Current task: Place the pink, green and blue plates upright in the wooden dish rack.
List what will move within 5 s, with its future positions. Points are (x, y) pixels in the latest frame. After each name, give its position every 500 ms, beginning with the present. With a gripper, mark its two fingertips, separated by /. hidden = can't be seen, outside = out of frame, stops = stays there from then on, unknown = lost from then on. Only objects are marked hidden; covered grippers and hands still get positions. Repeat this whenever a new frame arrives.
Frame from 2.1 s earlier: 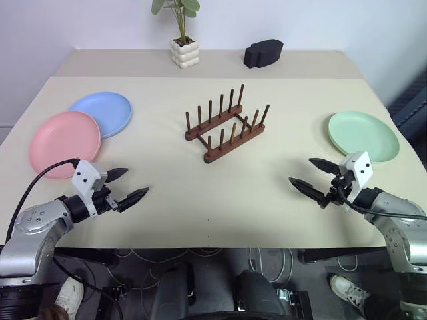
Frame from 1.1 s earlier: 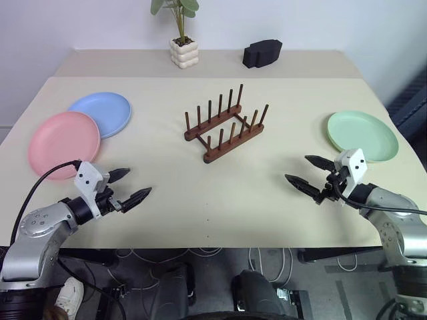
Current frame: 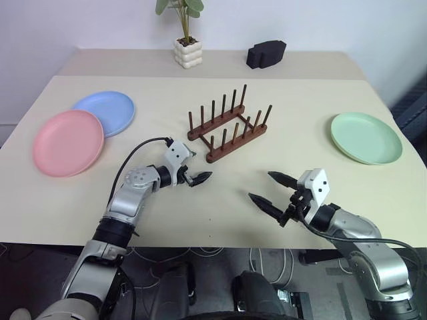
wooden dish rack: (226, 127) (233, 127) (245, 149) (244, 154) (244, 154) (242, 151) (241, 144) (242, 138) (243, 134) (242, 130) (242, 130)
left gripper: (196, 153)/(213, 172) (215, 151)/(230, 167) (211, 171)/(216, 181) (199, 182)/(203, 189) (189, 191)/(190, 195) (201, 187)/(202, 189) (207, 169)/(209, 171) (203, 167)/(205, 169) (204, 164)/(205, 166) (204, 155)/(206, 157) (98, 138)/(118, 150)
right gripper: (248, 193)/(268, 172) (248, 195)/(268, 176) (256, 207)/(276, 186) (261, 203)/(273, 189) (266, 196)/(271, 190) (267, 184)/(269, 181) (266, 171)/(268, 169) (266, 166)/(268, 163) (267, 163)/(269, 161) (266, 166)/(269, 163) (258, 172)/(260, 169)

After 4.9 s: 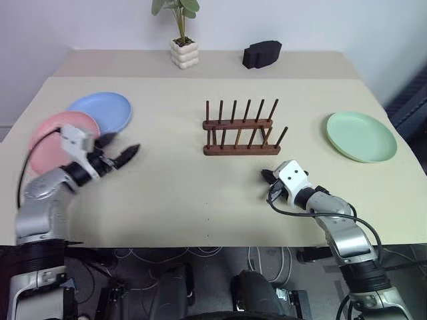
pink plate: (65, 144) (65, 144) (61, 144) (88, 132) (142, 69) (205, 65) (204, 61) (248, 49) (276, 65) (278, 84) (276, 77)
left gripper: (117, 133)/(141, 145) (24, 159)/(28, 173) (52, 154)/(48, 168) (54, 143)/(57, 147) (97, 64)/(101, 67) (159, 55)/(161, 59) (157, 55)/(159, 59) (102, 38)/(127, 19) (150, 130)/(173, 145) (178, 161)/(195, 179) (180, 163)/(197, 182)
right gripper: (261, 172)/(263, 169) (246, 171)/(248, 169) (246, 175)/(248, 173) (248, 180)/(250, 177) (212, 146)/(223, 124) (182, 137)/(183, 100) (193, 121)/(191, 115) (224, 102)/(223, 96) (259, 87)/(270, 82) (268, 82)/(276, 80) (272, 68)/(276, 65)

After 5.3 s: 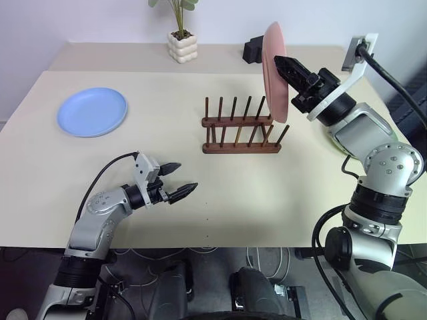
pink plate: (276, 73) (277, 84) (278, 95) (280, 105) (284, 106) stops
green plate: (363, 137) (363, 137) (363, 137) (363, 137) (365, 136) (367, 135) (361, 125) (314, 74) (268, 24) (250, 55) (257, 84)
left gripper: (181, 164)/(198, 183) (165, 150)/(184, 165) (145, 133)/(168, 142) (125, 115)/(151, 119) (131, 126)/(155, 134) (174, 144)/(191, 163) (197, 155)/(210, 181) (190, 147)/(206, 172) (184, 140)/(202, 163) (180, 139)/(198, 162) (179, 140)/(198, 163)
right gripper: (274, 59)/(276, 56) (270, 65)/(279, 54) (264, 70)/(280, 51) (257, 75)/(281, 47) (270, 124)/(283, 100) (314, 139)/(325, 122) (336, 134)/(342, 128) (295, 83)/(311, 77) (255, 32)/(280, 26) (247, 49)/(258, 46) (257, 71)/(259, 67)

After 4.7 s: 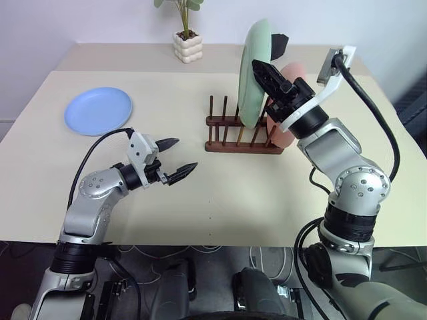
green plate: (254, 73) (260, 91) (254, 103) (254, 104) (254, 104) (254, 104) (254, 104) (254, 104) (254, 104) hidden hidden
blue plate: (99, 111) (99, 111) (99, 111) (99, 111) (98, 109) (111, 104) (157, 71) (207, 49) (216, 53) (211, 51) (207, 48)
left gripper: (179, 140)/(198, 163) (179, 139)/(198, 163) (180, 140)/(199, 163) (98, 113)/(127, 116) (78, 126)/(99, 121) (88, 122)/(91, 125) (119, 75)/(123, 79) (160, 45)/(163, 49) (167, 50)/(169, 54) (163, 89)/(174, 98) (159, 128)/(178, 142)
right gripper: (252, 63)/(254, 60) (260, 76)/(262, 72) (256, 67)/(266, 67) (212, 116)/(228, 84) (193, 139)/(207, 101) (197, 148)/(211, 113) (201, 136)/(213, 99) (195, 121)/(200, 86) (205, 110)/(204, 103) (196, 91)/(201, 85) (186, 72)/(198, 68)

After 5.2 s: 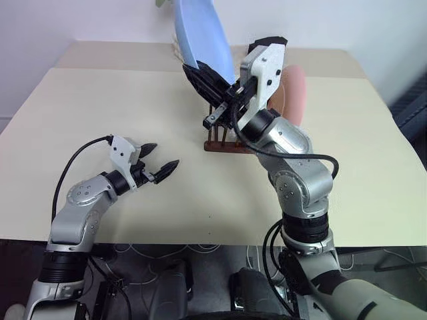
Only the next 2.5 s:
blue plate: (205, 47) (221, 75) (222, 76) (217, 75) (217, 94) (219, 102)
left gripper: (157, 144)/(179, 160) (165, 145)/(185, 162) stops
right gripper: (183, 65)/(197, 61) (209, 67)/(223, 68) (214, 62)/(223, 64) (212, 58)/(217, 59) (210, 69)/(219, 73) (206, 63)/(230, 76)

